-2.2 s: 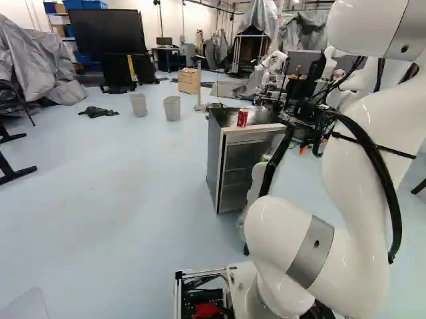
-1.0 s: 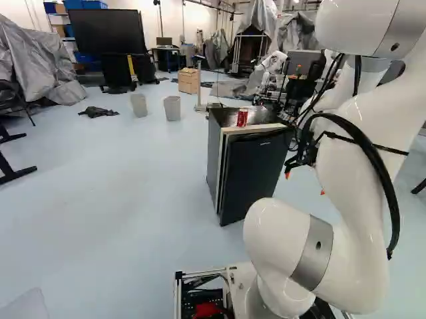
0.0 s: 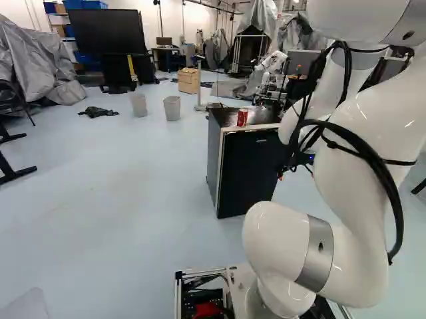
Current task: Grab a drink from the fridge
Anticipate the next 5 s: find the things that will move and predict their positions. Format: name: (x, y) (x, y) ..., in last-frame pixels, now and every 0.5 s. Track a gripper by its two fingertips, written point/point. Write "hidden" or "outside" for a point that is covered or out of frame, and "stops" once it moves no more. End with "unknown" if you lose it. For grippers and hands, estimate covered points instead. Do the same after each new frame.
robot's right gripper: (280, 179)/(310, 175) (267, 172)/(293, 164) (254, 167)/(278, 157) (243, 165)/(265, 154) (234, 162)/(254, 150) (231, 158)/(250, 146) (230, 155)/(249, 143) stops

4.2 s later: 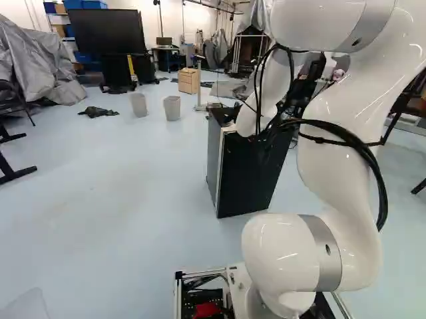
robot's right gripper: (229, 151)/(248, 139) (229, 150)/(247, 139) (229, 155)/(248, 143) (226, 159)/(247, 148) (217, 152)/(241, 145) (219, 139)/(245, 137) (227, 127)/(252, 128) (226, 126)/(250, 128) (226, 121)/(249, 123) (227, 117)/(250, 119) (230, 115)/(253, 117)

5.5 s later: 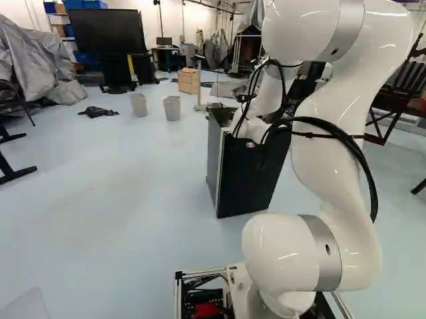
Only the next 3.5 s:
robot's right gripper: (232, 114)/(255, 116) (238, 114)/(247, 115) (239, 110)/(247, 111) (240, 104)/(248, 104) (240, 104)/(248, 105) (238, 106)/(246, 107) (234, 113)/(244, 113) (231, 124)/(241, 124)

